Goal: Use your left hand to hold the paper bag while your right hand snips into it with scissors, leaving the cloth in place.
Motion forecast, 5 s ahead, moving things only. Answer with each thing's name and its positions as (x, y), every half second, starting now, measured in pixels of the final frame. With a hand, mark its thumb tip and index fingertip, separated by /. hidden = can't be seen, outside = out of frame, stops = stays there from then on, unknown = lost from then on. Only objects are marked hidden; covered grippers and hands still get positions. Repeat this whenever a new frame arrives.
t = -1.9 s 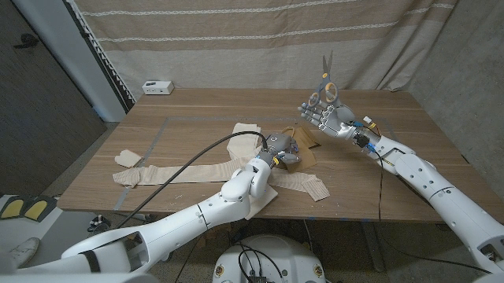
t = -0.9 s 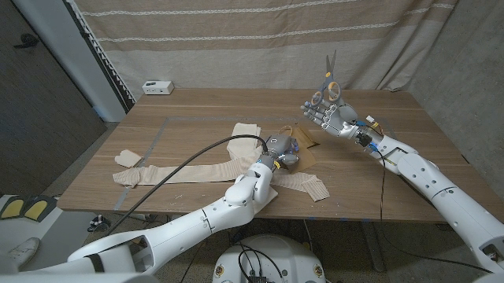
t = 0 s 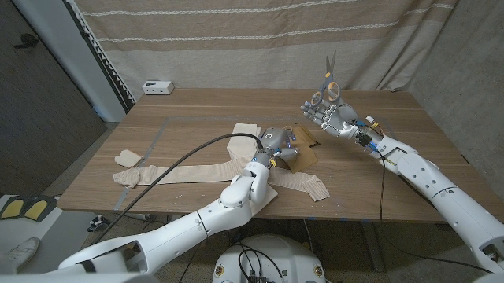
brown paper bag piece: (302, 160) (302, 160) (302, 160) (302, 160) (302, 160) (302, 160) (306, 160) (306, 160) (307, 160) (311, 161) (312, 162)
left robot hand: (298, 151)/(294, 138) (298, 149)/(290, 140) (297, 153)/(289, 145) (298, 154)/(289, 145) (299, 155)/(291, 143) (301, 158)/(295, 142) (304, 159)/(298, 142) (305, 159)/(300, 142) (306, 160)/(302, 142) (307, 162)/(305, 145) (304, 165)/(306, 150)

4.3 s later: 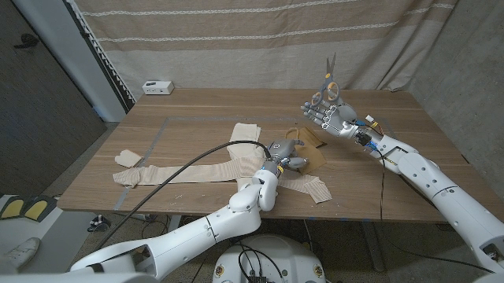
brown paper bag piece: (310, 160) (312, 162) (312, 162) (309, 160) (302, 151) (295, 141) (291, 132) (287, 127) (283, 120) (280, 114) (280, 109)
brown paper bag with handle: (307, 139) (308, 139) (308, 139) (304, 138) (300, 136) (296, 135) stops
left robot hand: (308, 161)/(304, 144) (305, 164)/(306, 147) (303, 164)/(304, 155) (300, 161)/(300, 155) (296, 149)/(296, 145) (291, 138)/(294, 134) (285, 131)/(288, 127) (280, 126)/(284, 122) (276, 119)/(280, 116) (271, 113)/(276, 110) (268, 108)/(274, 105)

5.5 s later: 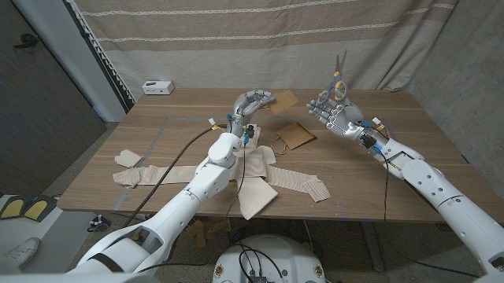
grey and orange scissors: (335, 82) (336, 84) (339, 86) (341, 89) (339, 93) (337, 98) (335, 103) (332, 109) (330, 115) (328, 120) (328, 124)
brown paper bag piece: (282, 102) (284, 100) (283, 99) (283, 97) (285, 97) (287, 96) (288, 96) (290, 95) stops
left robot hand: (269, 100)/(275, 97) (270, 97)/(276, 94) (269, 96)/(275, 93) (269, 94)/(275, 90) (270, 92)/(277, 88) (271, 91)/(279, 87) (273, 91)/(280, 87) (274, 90)/(281, 86) stops
right robot hand: (340, 89)/(313, 102) (340, 91)/(313, 105) (343, 94)/(316, 107) (345, 97)/(319, 111) (343, 101)/(318, 117) (342, 107)/(317, 123) (340, 112)/(316, 129) (338, 117)/(316, 133) (336, 121)/(316, 135) (333, 126)/(316, 138) (333, 130)/(315, 140)

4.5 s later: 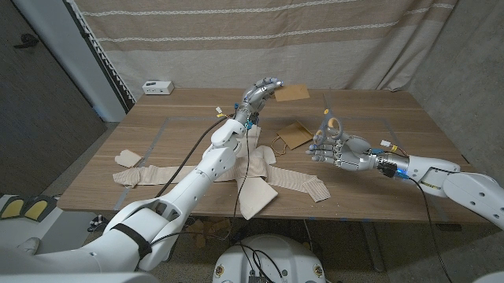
grey and orange scissors: (328, 120) (328, 124) (328, 129) (328, 132) (324, 131) (318, 132) (314, 134) (312, 133) (311, 131) stops
brown paper bag piece: (291, 93) (291, 93) (291, 93) (291, 93) (291, 92) (291, 91) (292, 91) (296, 93) (300, 96) (303, 98) (306, 101)
left robot hand: (275, 87)/(283, 83) (275, 87)/(283, 83) (275, 87)/(283, 83) (275, 87)/(282, 83) (274, 86)/(282, 82) (275, 85)/(282, 81) (276, 86)/(283, 81) (279, 88)/(286, 84) (282, 90)/(290, 86) (286, 92)/(294, 89) (289, 94)/(298, 91)
right robot hand: (333, 126)/(316, 138) (333, 130)/(315, 140) (333, 134)/(314, 142) (332, 137)/(313, 144) (328, 136)/(311, 144) (323, 137)/(308, 146) (318, 139)/(306, 149) (316, 138)/(305, 150) stops

